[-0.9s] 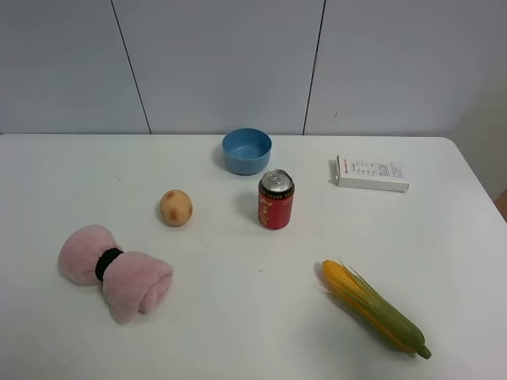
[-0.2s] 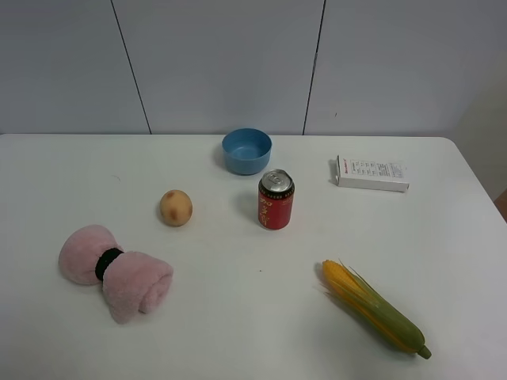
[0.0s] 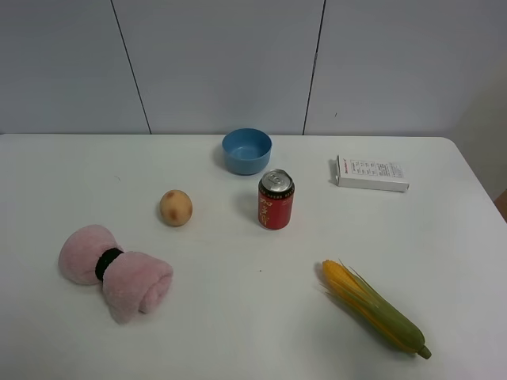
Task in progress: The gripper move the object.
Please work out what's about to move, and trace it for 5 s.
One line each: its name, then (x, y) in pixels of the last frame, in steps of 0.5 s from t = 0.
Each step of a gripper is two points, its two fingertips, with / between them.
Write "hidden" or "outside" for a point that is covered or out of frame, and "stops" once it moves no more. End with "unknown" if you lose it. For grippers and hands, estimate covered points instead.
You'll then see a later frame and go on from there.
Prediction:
round tan potato: (176, 207) (176, 207) (176, 207) (176, 207) (176, 207) (176, 207) (176, 207) (174, 203) (173, 162) (236, 58) (350, 94)
black robot gripper: outside outside outside outside (181, 189)/(161, 184) (185, 201)/(161, 195) (189, 213)/(162, 205) (189, 215)/(160, 206) (195, 172)/(159, 165) (260, 76)/(213, 66) (379, 118)/(329, 105)

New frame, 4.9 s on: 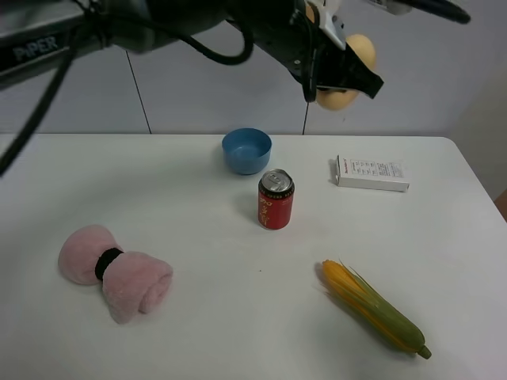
round tan potato: (345, 72) (366, 165) (364, 209) (361, 227) stops
black robot gripper: (374, 96)/(322, 83) (393, 189)/(348, 176) (388, 221)/(351, 211) (379, 220)/(347, 211) (373, 199)/(343, 188) (234, 131)/(187, 114) outside outside outside outside outside

